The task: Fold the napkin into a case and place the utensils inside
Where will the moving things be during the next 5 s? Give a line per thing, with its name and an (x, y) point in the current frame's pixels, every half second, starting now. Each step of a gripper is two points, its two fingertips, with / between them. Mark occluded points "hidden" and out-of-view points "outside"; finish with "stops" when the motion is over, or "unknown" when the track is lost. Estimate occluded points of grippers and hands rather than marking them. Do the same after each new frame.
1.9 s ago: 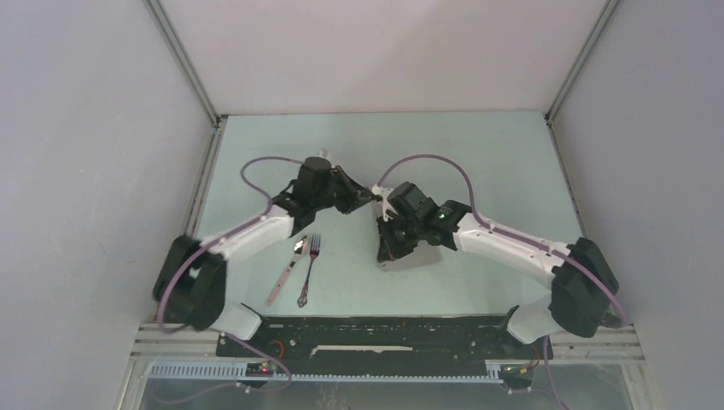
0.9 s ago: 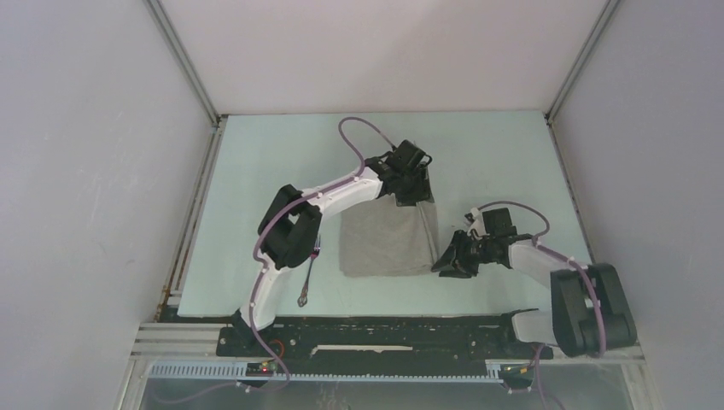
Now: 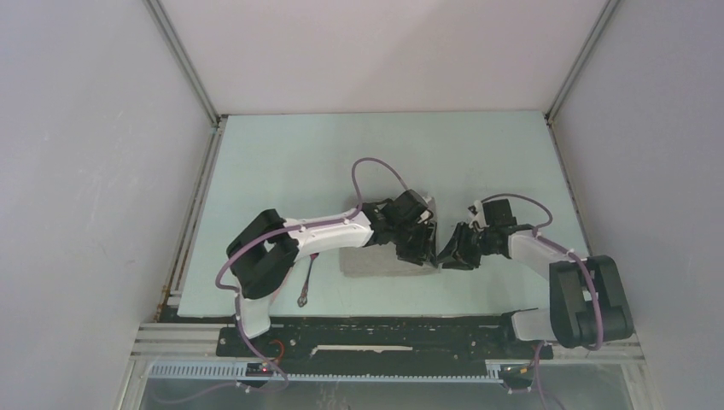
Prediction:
robot's left gripper: (423, 262)/(436, 263) (425, 258)/(432, 258) (420, 261)/(430, 262) (425, 271)/(435, 272) (424, 273)/(432, 274) (425, 273)/(425, 273) (429, 271)/(429, 271) (438, 274)/(438, 274) (435, 277)/(436, 277) (378, 231)/(400, 230) (342, 212)/(355, 207)
robot's right gripper: (435, 261)/(441, 265) (433, 269)/(439, 273) (433, 204)/(436, 206) (430, 204)/(436, 208) (430, 204)/(436, 209) (432, 208)/(435, 210) (433, 210)/(435, 213) (432, 209)/(437, 213) (434, 208)/(440, 213) (435, 206)/(443, 213) (431, 207)/(434, 209)

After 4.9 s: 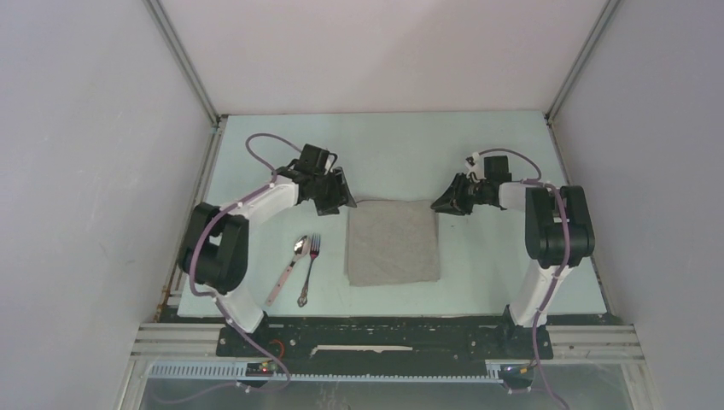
robot's left gripper: (340, 212)/(355, 205) (349, 211)/(359, 207) (346, 210)/(358, 205) (346, 208)/(359, 202) (355, 205)/(360, 202) (358, 196)/(358, 195) (340, 200)/(353, 195) (364, 200)/(365, 199) (359, 197)/(365, 192) (356, 235)/(364, 230) (357, 244)/(370, 241)
robot's right gripper: (432, 206)/(435, 209) (428, 206)/(434, 210) (428, 201)/(433, 205) (430, 201)/(430, 201) (434, 204)/(434, 204) (436, 204)/(436, 204) (442, 201)/(450, 206) (422, 199)/(428, 206) (431, 200)/(440, 206) (421, 253)/(429, 260) (411, 257)/(421, 262)

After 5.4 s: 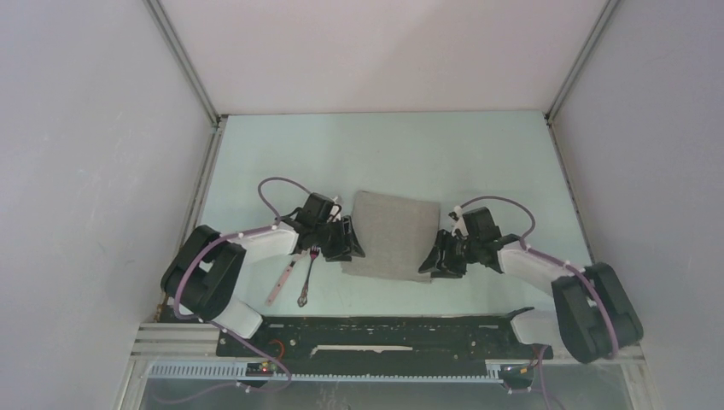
grey cloth napkin: (391, 236) (391, 236) (391, 236) (391, 236) (397, 237) (417, 239) stops
robot's left gripper: (350, 258)/(363, 254) (344, 262)/(360, 258) (338, 263)/(355, 259) (336, 254)/(353, 250) (336, 252)/(352, 249) (338, 251)/(354, 250) (364, 236)/(375, 232) (382, 215)/(383, 214) (370, 216)/(374, 214) (349, 198)/(363, 194) (326, 234)/(341, 230)
robot's right gripper: (420, 270)/(430, 274) (417, 274)/(427, 278) (429, 277)/(441, 281) (425, 281)/(431, 285) (440, 276)/(440, 276) (475, 260)/(476, 260) (447, 234)/(462, 238) (456, 236)/(465, 241) (457, 237)/(468, 243) (400, 268)/(418, 262) (388, 289)/(406, 280)

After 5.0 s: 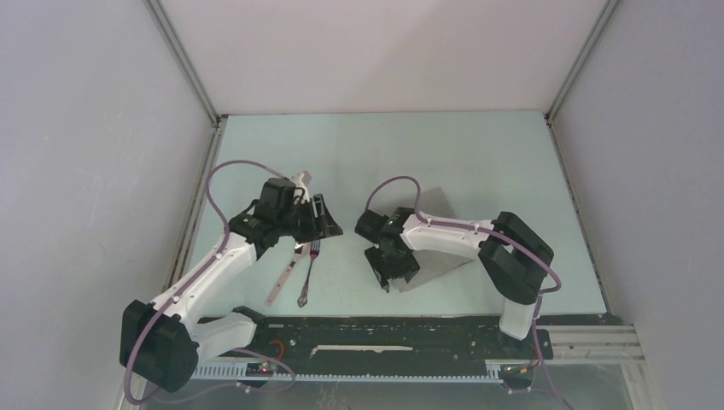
robot's left gripper: (325, 235)/(341, 231) (326, 235)/(341, 231) (326, 238)/(341, 234) (331, 244)/(347, 237) (350, 237)/(366, 220) (358, 231)/(369, 222) (360, 233)/(372, 223) (339, 244)/(353, 235) (332, 247)/(346, 238) (330, 250)/(347, 240) (354, 249)/(368, 232)
robot's right gripper: (389, 289)/(406, 281) (391, 287)/(406, 279) (399, 282)/(402, 281) (403, 279)/(403, 279) (410, 269)/(410, 269) (401, 272)/(401, 272) (389, 279)/(400, 275) (384, 279)/(401, 272) (389, 280)/(401, 275) (400, 274)/(400, 274) (404, 270)/(404, 270)

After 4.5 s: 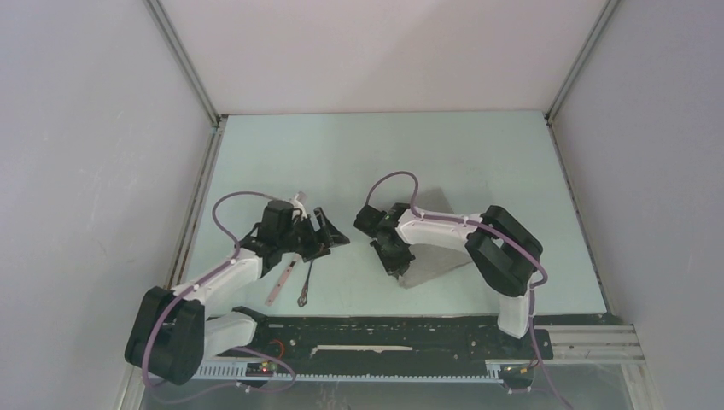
grey cloth napkin: (421, 237) (423, 234) (429, 233) (430, 232) (430, 232) (431, 232) stops
robot's left gripper: (330, 251)/(347, 240) (355, 248)/(369, 231) (367, 225)/(381, 207) (373, 220)/(388, 206) (373, 221)/(383, 211) (379, 214)/(383, 209) (388, 201)/(388, 201) (406, 196)/(406, 196) (414, 197)/(414, 197) stops
robot's right gripper: (399, 274)/(399, 274) (404, 269)/(404, 269) (424, 264)/(424, 264) (427, 262)/(427, 262) (427, 261)/(427, 261) (427, 261)/(427, 261) (429, 258)/(429, 258) (433, 260)/(433, 260) (436, 262)/(436, 262) (437, 261)/(437, 261) (441, 254)/(453, 256)

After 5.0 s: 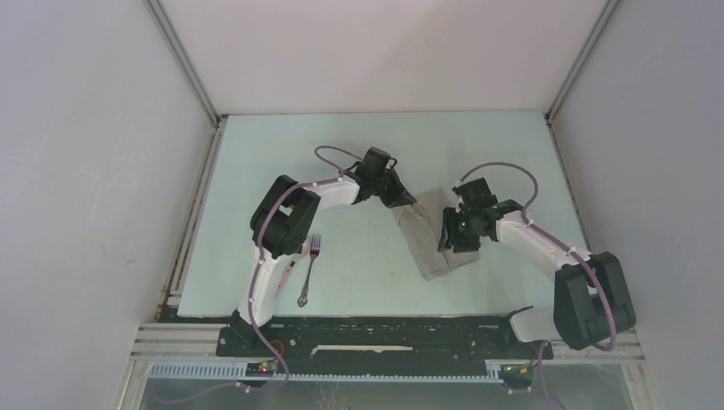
robot's left gripper: (415, 201)/(415, 201) (417, 200)/(417, 200) (410, 192)/(413, 190) (407, 206)/(407, 206) (407, 204)/(408, 204) (416, 190)/(416, 190) (418, 197)/(418, 197) (418, 195)/(418, 194) (419, 192)/(424, 187) (419, 201)/(420, 199) (417, 199)/(424, 191)
robot's right gripper: (439, 250)/(453, 251) (426, 251)/(434, 254) (428, 248)/(435, 250) (411, 220)/(414, 222) (413, 202)/(416, 205) (413, 203)/(420, 208) (422, 252)/(430, 257) (418, 244)/(426, 248) (412, 259)/(420, 263) (421, 263)/(428, 268) (425, 260)/(433, 265)

